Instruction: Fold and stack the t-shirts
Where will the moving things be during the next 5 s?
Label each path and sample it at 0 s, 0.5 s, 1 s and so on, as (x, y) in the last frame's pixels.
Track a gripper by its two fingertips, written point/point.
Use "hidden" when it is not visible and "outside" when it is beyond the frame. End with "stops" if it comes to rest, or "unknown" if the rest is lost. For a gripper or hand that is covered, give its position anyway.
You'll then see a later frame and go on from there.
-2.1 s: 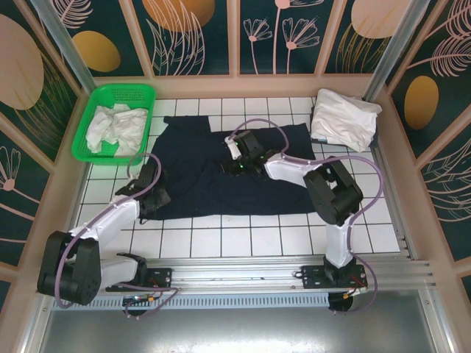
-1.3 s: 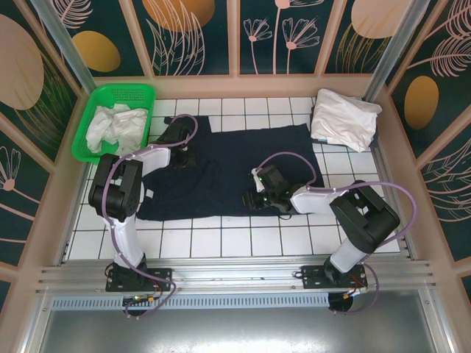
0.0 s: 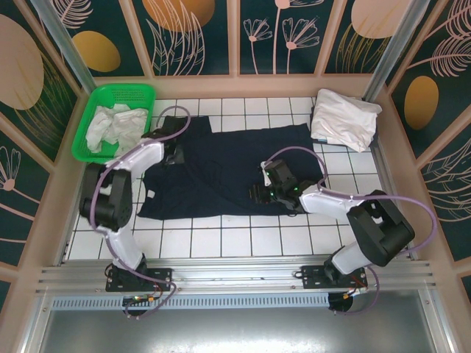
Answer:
dark navy t-shirt: (230, 172) (231, 172) (230, 170) (226, 171) (226, 171) (226, 171) (227, 170) (230, 169) (231, 172) (232, 179) (232, 184)
left gripper: (183, 163)/(182, 150) (181, 203)/(176, 191) (179, 193)/(174, 182) (183, 153)/(178, 139) (189, 117)/(184, 105) (188, 121)/(184, 111) (186, 123)/(183, 115) (184, 120)/(181, 115) (180, 133)/(178, 130) (175, 157)/(173, 154) (172, 176)/(170, 171)
right gripper: (251, 200)/(249, 188) (273, 198)/(275, 186) (288, 184)/(293, 172) (290, 155)/(295, 143) (282, 129)/(284, 117) (281, 126)/(283, 115) (284, 128)/(285, 119) (286, 130)/(286, 124) (289, 140)/(289, 136) (293, 157)/(293, 153) (296, 171)/(297, 166)

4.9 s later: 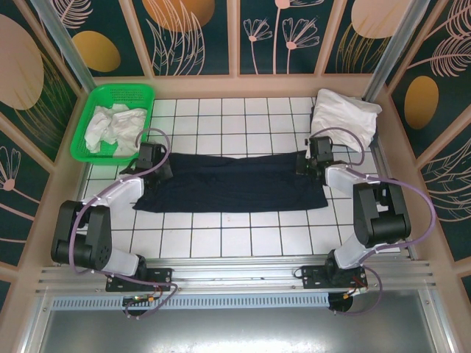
dark navy t-shirt: (232, 184) (232, 184) (232, 184) (232, 185) (233, 186) (234, 186) (236, 187) (236, 187) (236, 187) (238, 186) (246, 185)
left gripper: (171, 176)/(169, 173) (175, 173)/(173, 166) (179, 170)/(177, 159) (179, 176)/(175, 164) (180, 179)/(176, 168) (191, 165)/(189, 152) (188, 178)/(187, 163) (191, 193)/(189, 178) (203, 201)/(201, 187) (209, 187)/(205, 174) (201, 179)/(197, 168)
right gripper: (297, 171)/(297, 166) (295, 171)/(296, 164) (294, 172)/(296, 162) (295, 175)/(298, 164) (295, 179)/(299, 167) (287, 181)/(291, 169) (289, 181)/(294, 168) (289, 178)/(294, 165) (285, 169)/(289, 157) (275, 170)/(278, 158) (290, 167)/(294, 155)

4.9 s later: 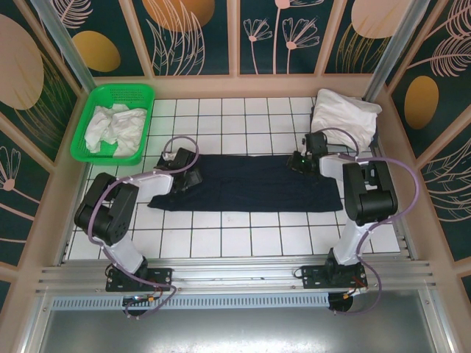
dark navy t-shirt: (247, 184) (243, 188) (245, 183) (248, 178) (248, 178) (240, 179) (238, 179) (228, 179) (222, 179) stops
left gripper: (202, 181)/(197, 171) (199, 170)/(194, 157) (212, 149)/(208, 136) (225, 128)/(222, 115) (225, 133)/(222, 121) (239, 122)/(236, 111) (236, 113)/(231, 100) (217, 137)/(212, 123) (206, 192)/(203, 178) (204, 231)/(201, 218) (202, 236)/(198, 222)
right gripper: (288, 165)/(291, 154) (300, 171)/(305, 160) (294, 177)/(298, 165) (288, 183)/(291, 171) (282, 198)/(283, 186) (250, 216)/(249, 203) (247, 222)/(246, 210) (226, 226)/(226, 213) (228, 234)/(227, 220) (244, 240)/(242, 228) (245, 243)/(243, 232)

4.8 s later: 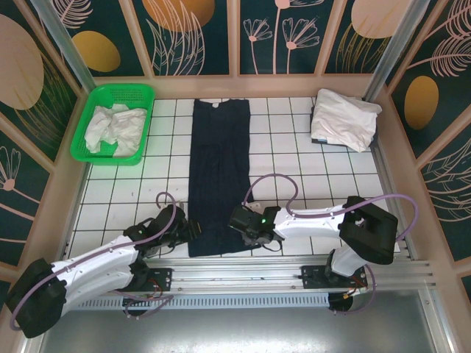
dark navy t-shirt: (222, 179) (222, 179) (222, 179) (223, 178) (223, 177) (223, 177) (223, 177) (223, 167) (222, 153) (222, 148) (222, 144)
left gripper: (201, 234)/(197, 221) (203, 238)/(200, 225) (202, 241)/(199, 229) (203, 241)/(202, 230) (209, 244)/(208, 231) (210, 247)/(208, 237) (209, 250)/(208, 244) (206, 222)/(206, 218) (204, 178)/(203, 174) (203, 156)/(202, 151) (203, 147)/(202, 140)
right gripper: (244, 241)/(241, 231) (248, 246)/(247, 235) (251, 247)/(249, 239) (253, 240)/(252, 235) (254, 234)/(254, 230) (254, 233)/(254, 228) (254, 233)/(253, 228) (252, 207)/(251, 203) (248, 170)/(248, 165) (245, 153)/(245, 148) (246, 149)/(246, 142)

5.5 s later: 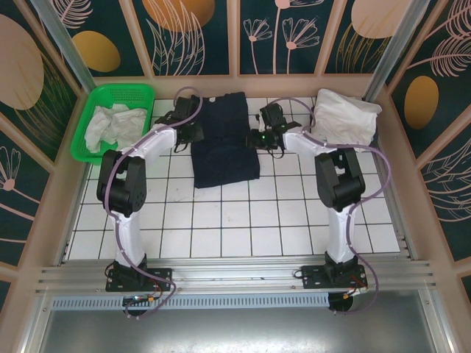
left gripper: (203, 138)/(201, 128) (209, 169)/(208, 157) (213, 171)/(212, 159) (215, 154)/(214, 142) (218, 144)/(216, 133) (220, 164)/(218, 150) (219, 176)/(218, 164) stops
right gripper: (247, 145)/(247, 135) (240, 134)/(239, 124) (240, 142)/(239, 132) (244, 164)/(244, 152) (249, 183)/(249, 171) (251, 190)/(251, 179) (251, 193)/(251, 182) (252, 192)/(251, 185) (259, 187)/(258, 182) (267, 182)/(266, 177) (257, 185)/(257, 174)

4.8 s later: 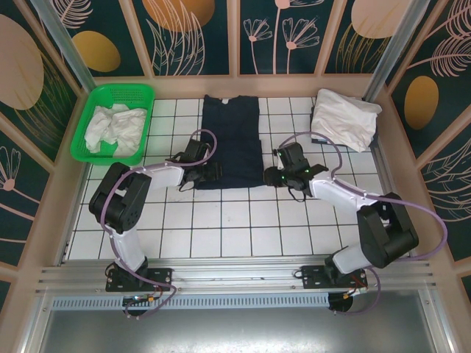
dark navy t-shirt: (230, 143) (229, 147) (232, 168) (232, 168) (232, 168) (233, 168) (233, 165) (236, 161) (239, 163) stops
left gripper: (222, 177)/(220, 165) (219, 182)/(217, 170) (210, 193)/(207, 180) (206, 209)/(203, 198) (203, 216)/(201, 205) (209, 212)/(207, 202) (208, 201)/(207, 197) (210, 170)/(209, 166) (209, 149)/(208, 145) (212, 147)/(210, 142) (214, 144)/(213, 140)
right gripper: (264, 182)/(264, 172) (247, 188)/(245, 177) (252, 213)/(250, 200) (255, 217)/(254, 206) (259, 220)/(259, 209) (252, 216)/(253, 207) (258, 206)/(258, 201) (260, 172)/(261, 166) (268, 151)/(269, 147) (268, 149)/(270, 145) (268, 147)/(270, 143)

